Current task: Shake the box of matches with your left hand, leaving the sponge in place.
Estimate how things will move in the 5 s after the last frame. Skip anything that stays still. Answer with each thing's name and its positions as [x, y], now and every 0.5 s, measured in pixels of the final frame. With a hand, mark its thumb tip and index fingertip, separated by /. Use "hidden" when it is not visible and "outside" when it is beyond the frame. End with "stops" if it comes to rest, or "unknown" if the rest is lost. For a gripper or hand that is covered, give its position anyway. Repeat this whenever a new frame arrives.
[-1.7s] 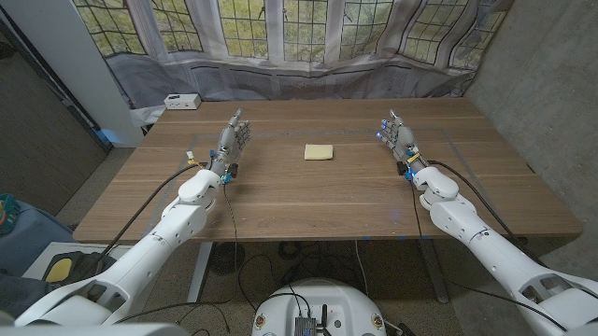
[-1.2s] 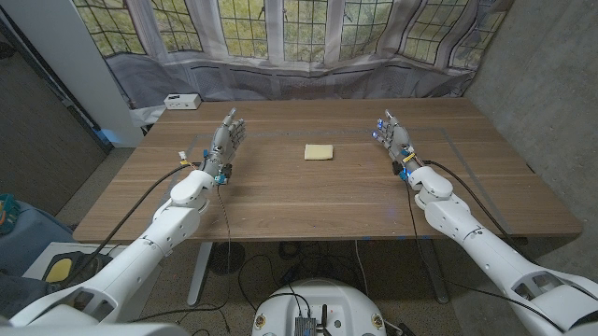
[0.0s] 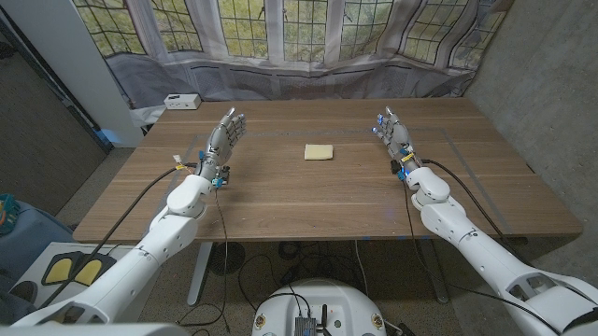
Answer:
left robot hand: [234, 108]/[243, 115] [233, 110]/[242, 115] [231, 111]/[240, 116] [229, 113]/[238, 116] [227, 116]/[232, 117] [224, 120]/[223, 116] [222, 126]/[219, 117] [222, 133]/[217, 119] [223, 140]/[215, 122] [221, 147]/[215, 122] [215, 149]/[212, 126]

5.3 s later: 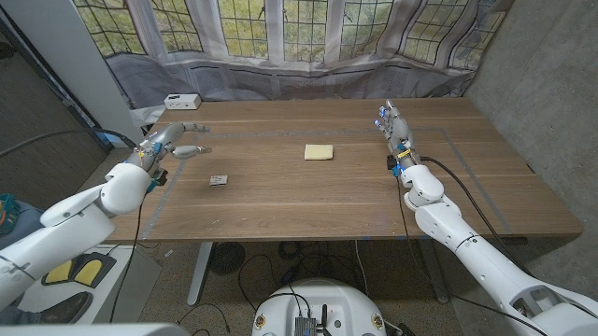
left robot hand: [211, 149]/[209, 129] [205, 152]/[208, 132] [201, 156]/[209, 136] [202, 160]/[212, 141] [205, 164]/[216, 147] [207, 170]/[218, 153] [207, 176]/[220, 157] [209, 181]/[222, 162] [212, 183]/[224, 165] [214, 185]/[225, 168] [217, 188]/[225, 171]

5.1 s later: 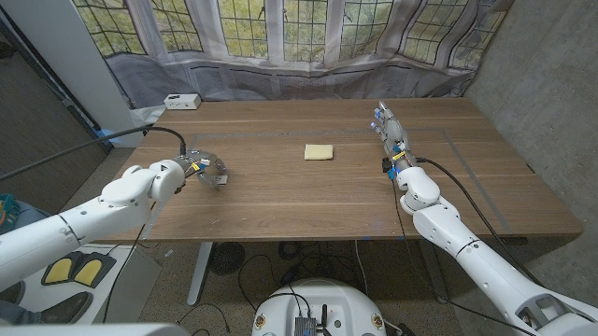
small white matchbox: [219, 180] [219, 180] [218, 178] [217, 179] [216, 180] [216, 180] [216, 181] [213, 177] [214, 170] [216, 160] [217, 152]
left robot hand: [218, 189]/[225, 172] [218, 188]/[225, 174] [218, 185]/[224, 174] [218, 186]/[223, 175] [217, 187]/[222, 175] [217, 187]/[221, 175] [218, 188]/[221, 175] [215, 184]/[219, 171] [215, 175]/[219, 164] [218, 164]/[221, 154] [220, 155]/[222, 147]

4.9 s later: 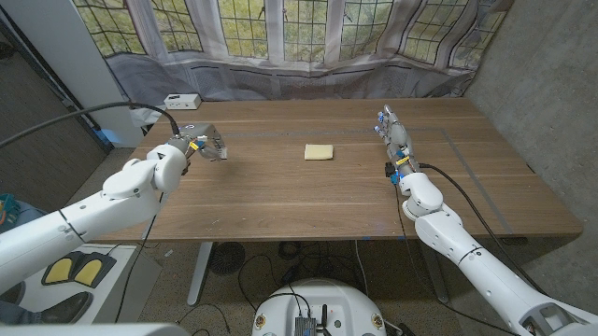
small white matchbox: [218, 154] [216, 146] [217, 137] [216, 121] [178, 99] [145, 109] [156, 99] [207, 87] [260, 100] [269, 115] [251, 98]
left robot hand: [221, 157]/[222, 148] [220, 148]/[221, 140] [221, 139]/[221, 132] [214, 125]/[216, 115] [180, 103]/[180, 95] [142, 110]/[145, 107] [154, 101]/[156, 96] [206, 91]/[207, 84] [256, 105]/[261, 96] [266, 119]/[271, 109] [248, 103]/[252, 93]

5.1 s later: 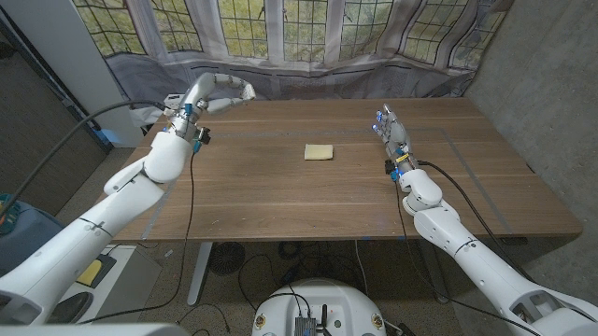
small white matchbox: [247, 93] [183, 79] [125, 101] [114, 99] [176, 65] [247, 86] [243, 95] [239, 103] [235, 109] [235, 113] [237, 117]
left robot hand: [244, 99]/[248, 89] [182, 83]/[182, 75] [123, 104]/[123, 99] [113, 102]/[109, 95] [176, 73]/[177, 63] [245, 92]/[248, 80] [241, 100]/[244, 90] [238, 107]/[240, 97] [235, 112]/[236, 102] [236, 116]/[236, 107] [238, 119]/[238, 110]

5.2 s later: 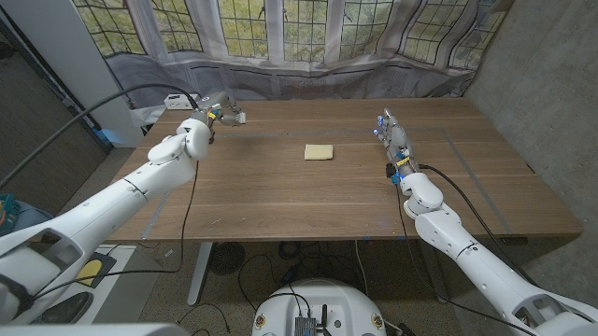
small white matchbox: [237, 119] [241, 122] [246, 126] [251, 131] [254, 136] [256, 140] stops
left robot hand: [239, 120]/[238, 112] [242, 124]/[243, 116] [246, 128]/[249, 120] [251, 134]/[254, 125] [254, 139]/[257, 130] [256, 143]/[259, 134] [257, 146]/[260, 136] stops

